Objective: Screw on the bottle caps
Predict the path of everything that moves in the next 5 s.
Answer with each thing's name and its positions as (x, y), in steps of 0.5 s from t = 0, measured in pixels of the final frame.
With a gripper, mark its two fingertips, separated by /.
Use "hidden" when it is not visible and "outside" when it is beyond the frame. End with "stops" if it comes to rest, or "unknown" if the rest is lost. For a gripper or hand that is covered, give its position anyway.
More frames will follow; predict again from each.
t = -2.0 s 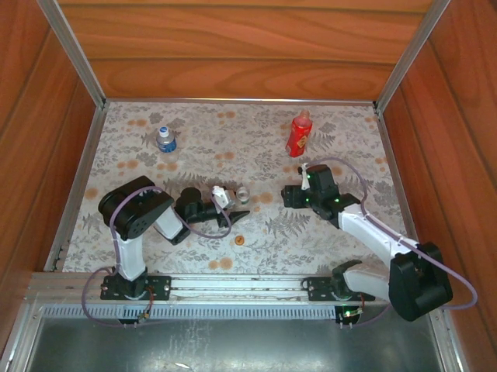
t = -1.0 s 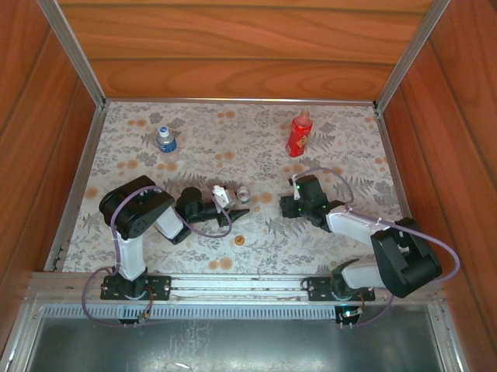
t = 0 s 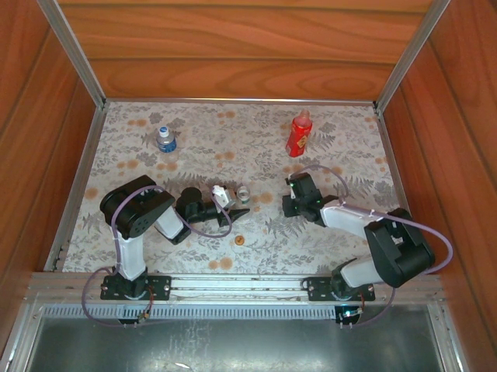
robot's right gripper: (284, 203)/(294, 201) (268, 190)/(279, 186) (248, 187)/(258, 181) (239, 193)/(249, 186) (238, 195)/(247, 188) (238, 195)/(247, 188) (238, 195)/(246, 187) (236, 198)/(249, 187) (240, 193)/(253, 182) (241, 193)/(247, 188) (241, 192)/(246, 188)

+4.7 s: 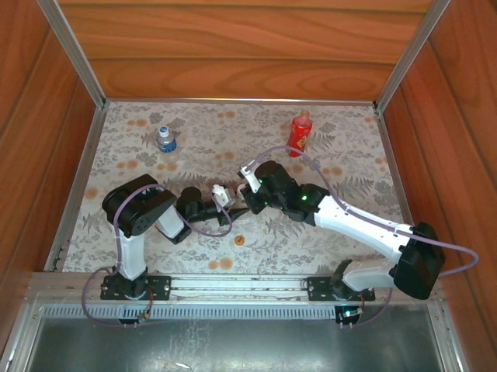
robot's right gripper: (242, 192)/(246, 188) (239, 193)/(247, 187) (244, 180)/(251, 176) (242, 188)/(248, 184) (246, 190)/(249, 188) (249, 194)/(254, 192) (243, 187)/(247, 186) (250, 195)/(253, 193) (246, 188)/(248, 186) (250, 196)/(254, 193) (257, 210)/(259, 187)

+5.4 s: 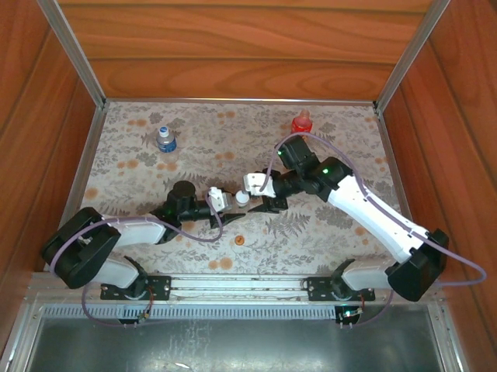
clear plastic bottle: (238, 203) (235, 205) (234, 203) (231, 195) (232, 197) (232, 198) (232, 199) (233, 200) (233, 199) (233, 196) (233, 192)
white bottle cap: (242, 196) (241, 198) (240, 198) (238, 190) (240, 192) (242, 193) (243, 195) (244, 196) (243, 195) (241, 190) (240, 186)
robot's left gripper: (242, 199)/(245, 214) (240, 201)/(242, 217) (239, 202)/(242, 217) (234, 189)/(239, 204) (238, 178)/(245, 193) (235, 189)/(240, 204) (237, 194)/(240, 209) (237, 194)/(241, 210) (236, 195)/(240, 211) (235, 194)/(239, 210) (236, 188)/(240, 204)
robot's right gripper: (249, 211)/(246, 191) (242, 207)/(239, 193) (241, 207)/(238, 195) (237, 193)/(239, 182) (243, 180)/(252, 173) (252, 194)/(260, 175) (247, 207)/(245, 187) (244, 205)/(241, 192) (242, 204)/(242, 192) (244, 207)/(246, 188) (246, 193)/(254, 174)

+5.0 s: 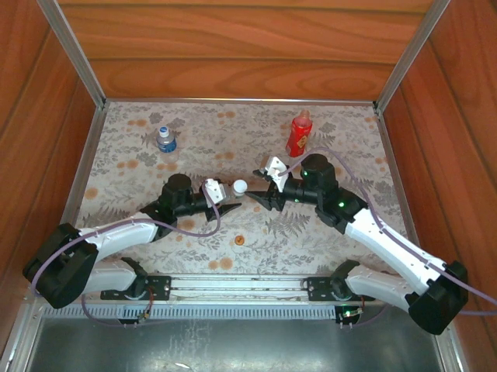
clear plastic bottle: (233, 192) (236, 190) (240, 173) (242, 149) (239, 135) stops
white bottle cap: (240, 186) (242, 182) (243, 163) (243, 136) (238, 120) stops
red-labelled bottle: (299, 135) (299, 135) (299, 135) (299, 135) (299, 135) (299, 135) (299, 135) (299, 135) (299, 135) (297, 139) (294, 145)
robot's left gripper: (236, 188)/(241, 204) (240, 186)/(244, 201) (233, 178)/(243, 206) (201, 178)/(223, 197) (193, 178)/(217, 190) (197, 175)/(222, 187) (222, 166)/(245, 180) (244, 168)/(266, 185) stops
robot's right gripper: (246, 193)/(254, 174) (237, 190)/(241, 179) (238, 180)/(244, 171) (236, 140)/(245, 134) (232, 126)/(241, 121) (230, 129)/(246, 120) (274, 104)/(299, 96) (295, 112)/(318, 108) (296, 113)/(309, 111) (297, 112)/(305, 111) (290, 123)/(297, 121)

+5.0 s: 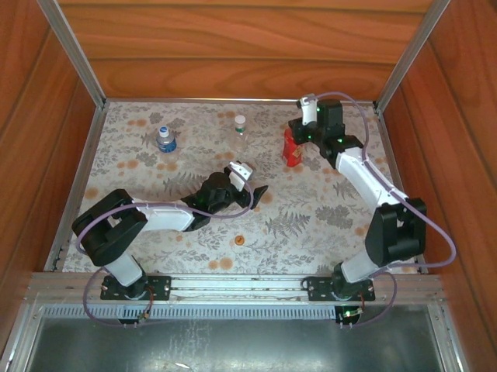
red-labelled bottle: (294, 145) (262, 168) (255, 170) (252, 171) (249, 173) (242, 177) (235, 180) stops
robot's left gripper: (248, 169)/(267, 186) (250, 156)/(270, 174) (248, 154)/(264, 169) (251, 157)/(263, 169) (248, 159)/(260, 170) (239, 165)/(249, 177) (230, 168)/(240, 181) (228, 170)/(238, 183) (229, 170)/(238, 184) (229, 168)/(241, 185) (232, 168)/(242, 184)
robot's right gripper: (289, 123)/(297, 121) (260, 146)/(267, 143) (251, 150)/(259, 147) (251, 150)/(258, 146) (247, 153)/(261, 146) (251, 179)/(265, 165) (246, 234)/(252, 216) (241, 251)/(244, 238) (238, 248)/(241, 235) stops

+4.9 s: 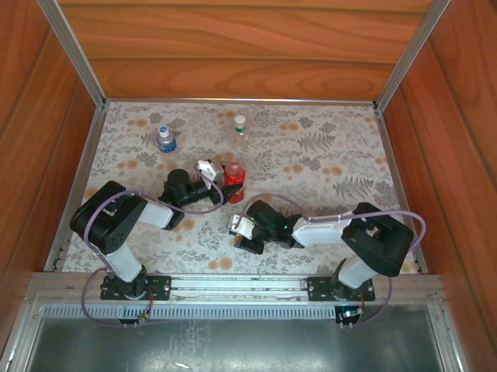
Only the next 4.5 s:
orange bottle cap: (239, 240) (239, 240) (239, 239) (240, 230) (242, 218) (241, 187) (240, 164) hidden hidden (234, 161)
robot's right gripper: (236, 247)/(239, 234) (236, 246)/(239, 233) (236, 244)/(239, 235) (239, 243)/(241, 235) (241, 220)/(245, 212) (245, 185)/(251, 178) (234, 165)/(240, 158) stops

